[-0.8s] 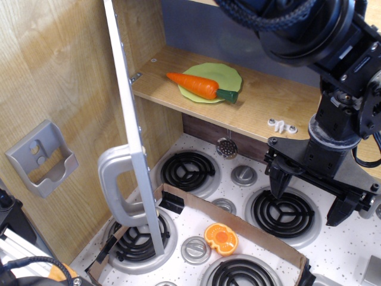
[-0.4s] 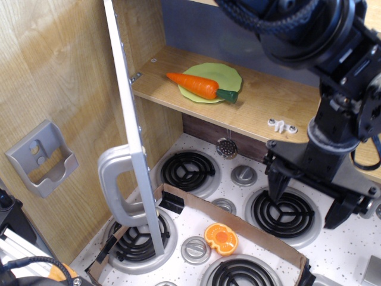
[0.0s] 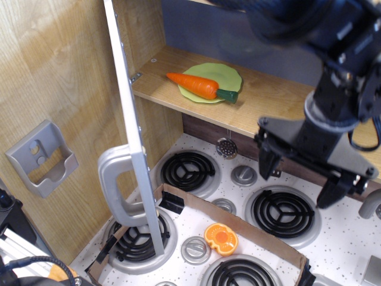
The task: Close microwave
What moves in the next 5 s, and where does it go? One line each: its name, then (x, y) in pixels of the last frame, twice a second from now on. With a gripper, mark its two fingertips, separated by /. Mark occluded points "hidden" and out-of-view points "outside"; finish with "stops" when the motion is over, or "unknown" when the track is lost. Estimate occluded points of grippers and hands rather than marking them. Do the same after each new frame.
grey microwave door: (130, 128) (130, 128) (130, 128) (130, 128) (142, 123) (158, 116) (182, 105) (205, 89) (216, 79) (219, 74) (220, 73)
black gripper: (266, 179)/(321, 207) (225, 127)/(285, 160) (153, 125)/(213, 161) (81, 123)/(142, 162) (96, 131)/(153, 170) (133, 141)/(186, 179) (184, 136)/(232, 172) (234, 110)/(280, 143) (266, 86)/(310, 115) (274, 71)/(317, 100) (282, 64)/(327, 94)

